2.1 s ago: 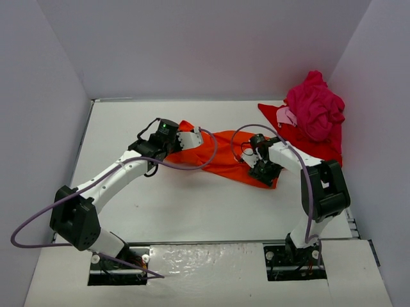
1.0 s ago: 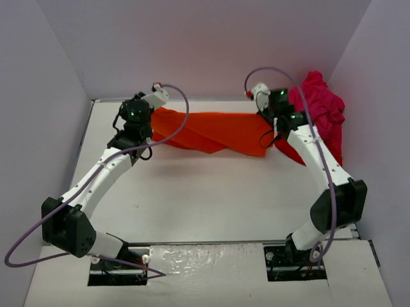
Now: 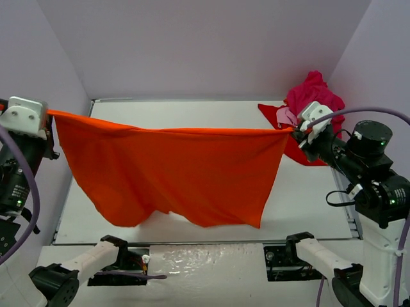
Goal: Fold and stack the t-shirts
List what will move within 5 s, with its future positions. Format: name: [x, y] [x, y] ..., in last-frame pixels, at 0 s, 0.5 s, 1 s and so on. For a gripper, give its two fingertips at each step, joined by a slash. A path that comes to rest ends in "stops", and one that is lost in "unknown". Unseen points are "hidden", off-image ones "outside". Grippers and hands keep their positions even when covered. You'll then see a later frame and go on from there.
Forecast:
orange t-shirt: [170, 173] [188, 188] [192, 172] [196, 156] [198, 156] [199, 158] [199, 159] [199, 158] [200, 157] [204, 153] [205, 151]
left gripper: [48, 115]/[49, 112] [124, 117]/[126, 114] [134, 110]/[136, 108] [144, 104]/[146, 102] [144, 122]/[147, 121] [140, 133]/[144, 131] [139, 134]/[145, 130] [146, 119]/[154, 121] [154, 127]/[157, 129] [151, 127]/[154, 127] [149, 126]/[159, 126]
right gripper: [292, 130]/[293, 133] [265, 128]/[267, 131] [262, 127]/[265, 129] [260, 125]/[262, 127] [258, 133]/[260, 135] [257, 135]/[262, 140] [248, 127]/[264, 141] [242, 114]/[256, 127] [250, 129]/[255, 133] [250, 128]/[254, 130] [238, 110]/[250, 125]

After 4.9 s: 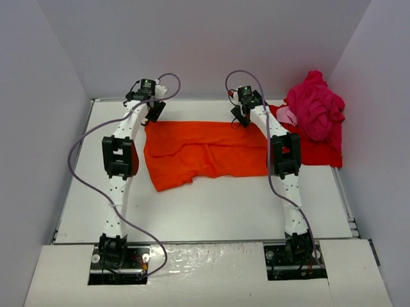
orange t-shirt: [205, 151] [205, 151] [205, 151] [205, 151] [205, 151] [208, 159] stops
left gripper: [148, 119]/[156, 122] [151, 154]/[171, 141] [160, 187]/[182, 181] [163, 198]/[183, 196] [170, 186]/[174, 185] [160, 171]/[183, 165] [154, 177]/[179, 168] [161, 193]/[188, 190] [179, 212]/[204, 217] [179, 212]/[202, 217] [184, 204]/[206, 208]
right gripper: [234, 112]/[246, 126] [253, 102]/[265, 119] [267, 112]/[278, 131] [270, 115]/[280, 135] [268, 118]/[278, 138] [265, 120]/[275, 140] [263, 122]/[274, 143] [262, 124]/[273, 145] [263, 127]/[274, 148] stops

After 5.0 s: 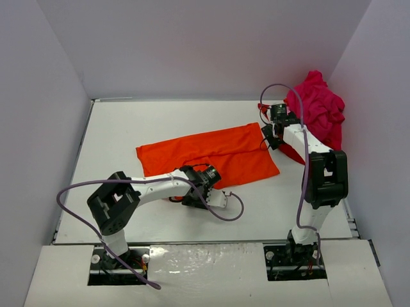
left gripper: [184, 204]/[206, 208] [189, 201]/[211, 205] [183, 196]/[191, 197] [184, 196]/[188, 196] [196, 191]/[200, 193] [189, 192]/[208, 190] [182, 203]/[209, 201] [183, 221]/[210, 223] [185, 225]/[212, 228] [189, 224]/[213, 227] [192, 220]/[213, 223]
right gripper: [263, 129]/[274, 149] [263, 129]/[274, 150] [263, 129]/[274, 149] [263, 129]/[274, 150] [261, 130]/[273, 151] [260, 133]/[272, 153] [258, 136]/[271, 155] [258, 137]/[272, 156] [259, 138]/[273, 157] stops

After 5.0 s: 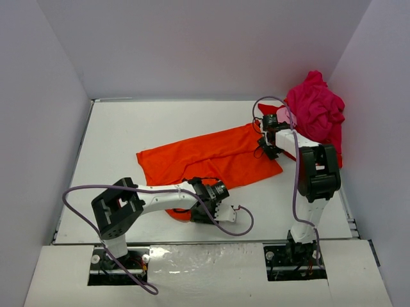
orange t-shirt: [206, 168] [206, 168] [206, 167] [205, 166] [204, 167] [204, 167] [203, 167] [203, 168] [201, 167] [199, 163] [198, 157]
left gripper: [192, 221]/[213, 223] [194, 213]/[205, 215] [189, 209]/[193, 209] [180, 205]/[183, 207] [176, 204]/[179, 205] [174, 205]/[178, 206] [174, 205]/[177, 206] [172, 206]/[175, 207] [167, 204]/[170, 205] [164, 188]/[167, 190] [159, 166]/[162, 166]
right gripper: [258, 141]/[273, 159] [258, 141]/[273, 159] [257, 150]/[275, 167] [250, 167]/[271, 181] [250, 173]/[272, 188] [249, 173]/[273, 188] [250, 172]/[273, 187] [260, 174]/[275, 183] [270, 176]/[275, 179] [269, 158]/[273, 161] [263, 139]/[268, 141]

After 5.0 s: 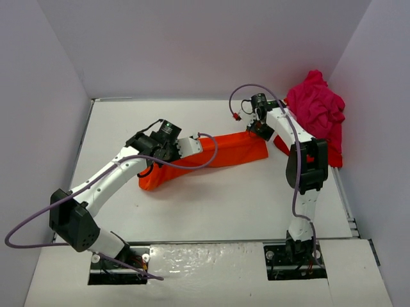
orange t-shirt: [198, 157] [196, 154] [188, 156] [188, 156] stops
left gripper: [159, 164]/[162, 164] [155, 158]/[158, 158] [154, 160]/[174, 147] [153, 163]/[174, 146] [159, 175]/[180, 160] [161, 177]/[182, 163] [152, 168]/[157, 167] [130, 162]/[134, 161] [130, 165]/[135, 162] [131, 169]/[146, 154] [137, 157]/[154, 138]
right gripper: [263, 138]/[267, 140] [257, 130]/[261, 132] [236, 123]/[252, 137] [247, 95]/[262, 116] [246, 123]/[252, 128] [241, 133]/[246, 135] [235, 142]/[238, 143] [236, 140]/[240, 141] [235, 138]/[240, 141] [228, 125]/[241, 138] [227, 122]/[243, 138]

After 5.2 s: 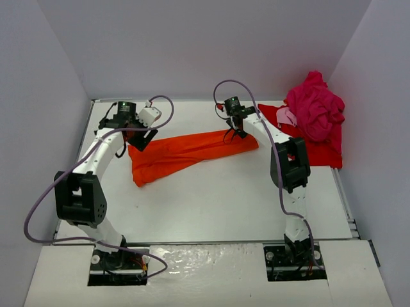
left gripper: [140, 151]/[157, 131] [145, 145]/[150, 144] [145, 148]/[149, 147] [143, 150]/[148, 148] [142, 150]/[146, 149] stops
right gripper: [228, 122]/[243, 138] [229, 123]/[245, 140] [231, 122]/[247, 138] [222, 114]/[237, 130] [222, 125]/[237, 139] [224, 124]/[239, 137] [225, 124]/[240, 137] [221, 124]/[236, 139] [221, 124]/[236, 138] [223, 125]/[237, 138] [233, 133]/[238, 136]

